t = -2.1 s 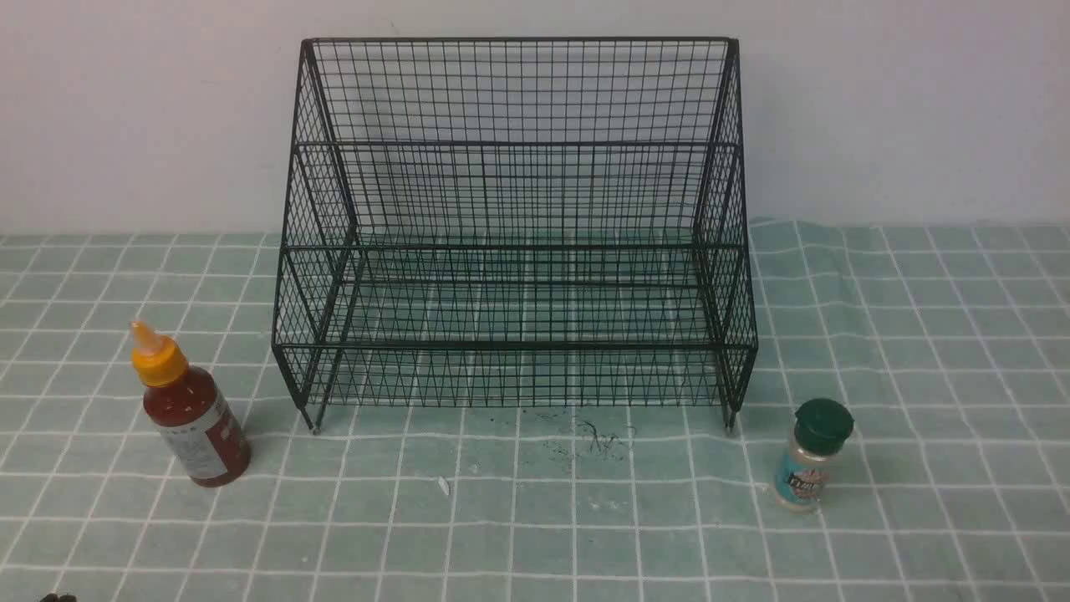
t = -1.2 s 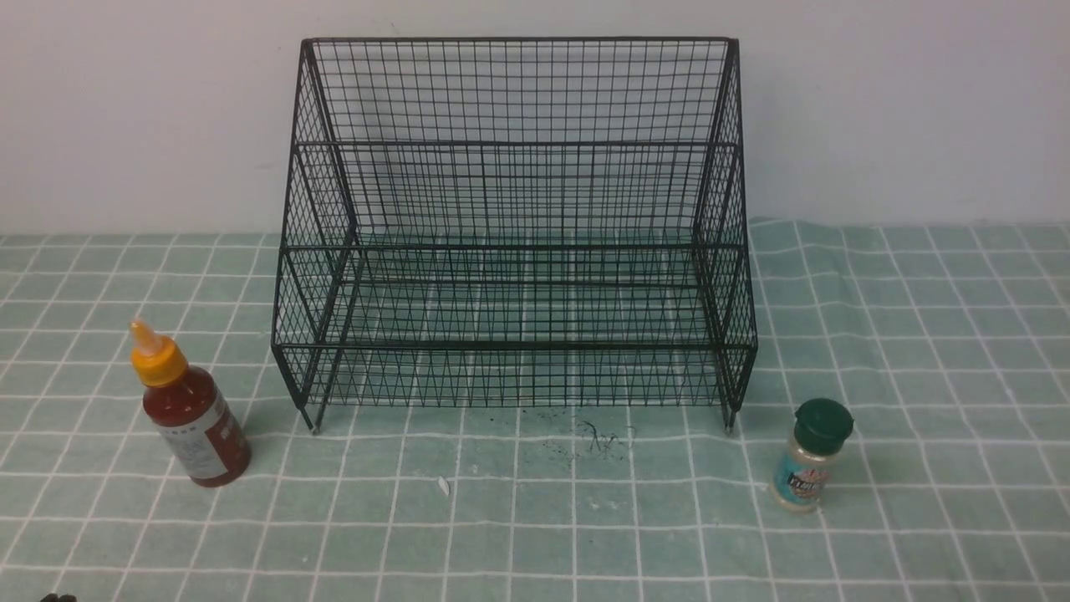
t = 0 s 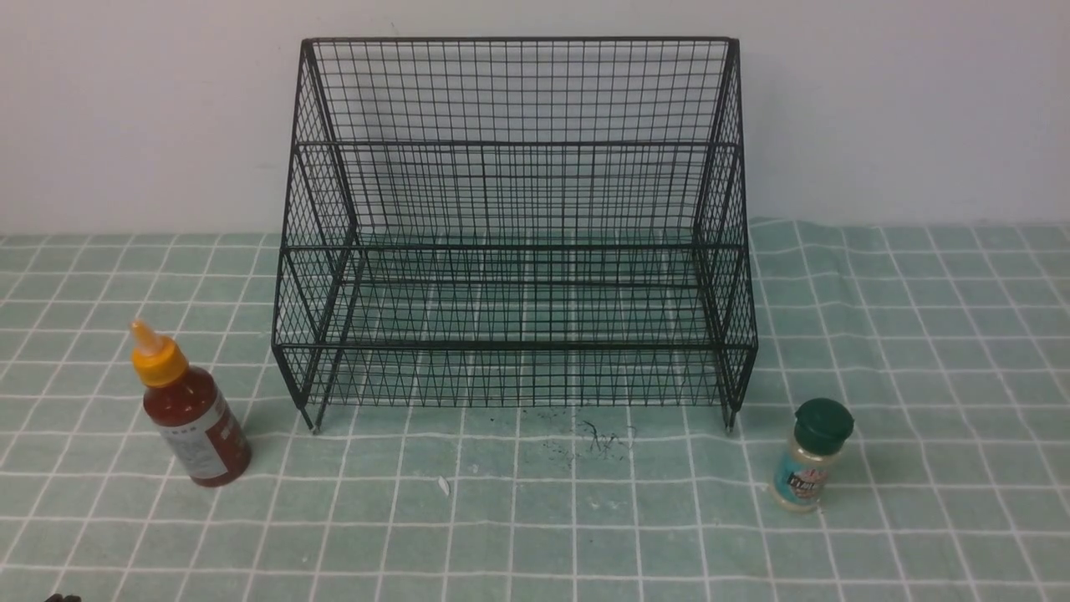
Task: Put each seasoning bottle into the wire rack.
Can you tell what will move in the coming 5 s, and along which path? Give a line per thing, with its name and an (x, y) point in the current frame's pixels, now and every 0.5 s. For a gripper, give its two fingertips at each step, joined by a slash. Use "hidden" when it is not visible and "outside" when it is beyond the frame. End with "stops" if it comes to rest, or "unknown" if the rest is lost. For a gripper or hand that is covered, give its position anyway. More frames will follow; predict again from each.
red sauce bottle with orange cap: (192, 415) (192, 415) (192, 415) (192, 415) (192, 415) (192, 415) (192, 415) (192, 415) (179, 382) (162, 341) (164, 309)
seasoning shaker with green cap: (811, 455) (811, 455) (811, 455) (811, 455) (754, 361) (697, 308) (665, 324) stops
robot's left gripper: outside (35, 547)/(35, 547) outside (173, 419)/(173, 419) (157, 550)/(157, 550) (142, 563)/(142, 563) (135, 565)/(135, 565) (52, 322)/(52, 322) (83, 312)/(133, 317) (129, 382)/(197, 388) (88, 223)/(136, 225)
robot's right gripper: outside outside (872, 371)/(892, 365) (785, 427)/(864, 407) (792, 388)/(837, 375) (650, 241)/(690, 222) (633, 318)/(677, 300) (778, 190)/(843, 167) outside outside outside

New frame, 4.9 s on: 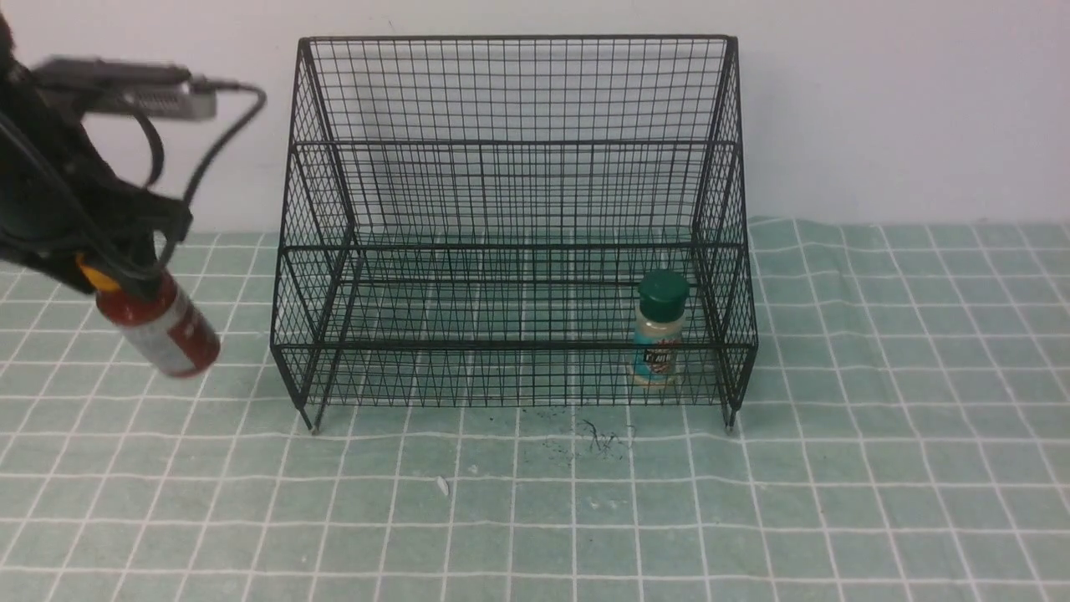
red sauce bottle with orange cap: (149, 308) (227, 312) (305, 316) (336, 318) stops
robot's left gripper: (102, 285)/(147, 290) (243, 226)/(286, 233) (302, 294)/(339, 302) (266, 252)/(309, 262) (80, 134)/(80, 134) (12, 397)/(12, 397) (12, 418)/(12, 418) outside outside stops

